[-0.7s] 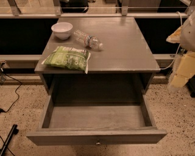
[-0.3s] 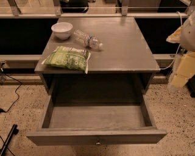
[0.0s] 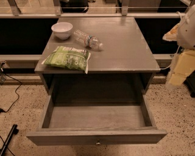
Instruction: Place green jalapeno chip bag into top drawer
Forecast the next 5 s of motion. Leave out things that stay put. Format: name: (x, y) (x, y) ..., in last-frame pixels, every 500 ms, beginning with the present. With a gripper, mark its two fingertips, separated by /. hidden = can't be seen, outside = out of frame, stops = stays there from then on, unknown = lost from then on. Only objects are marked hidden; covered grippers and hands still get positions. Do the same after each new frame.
robot gripper with yellow fingers: (170, 88)/(163, 38) (141, 81)/(134, 35) (115, 77)/(109, 34) (90, 75)/(86, 34) (76, 70)/(73, 33) (71, 66)/(70, 32) (69, 65)/(68, 32) (69, 66)/(68, 34) (70, 67)/(69, 37) (70, 68)/(70, 41) (70, 66)/(70, 49)

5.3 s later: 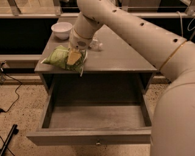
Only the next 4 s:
green jalapeno chip bag: (66, 60) (68, 66) (78, 83) (76, 86) (73, 96) (74, 104) (76, 108) (79, 109) (82, 111)
robot gripper with yellow fingers: (69, 65)/(70, 53) (72, 70)/(72, 60) (81, 87)/(81, 77) (80, 90)/(80, 80) (78, 99)/(78, 90) (78, 107)/(78, 98) (79, 111)/(79, 102) (82, 112)/(82, 103) (82, 119)/(81, 97)

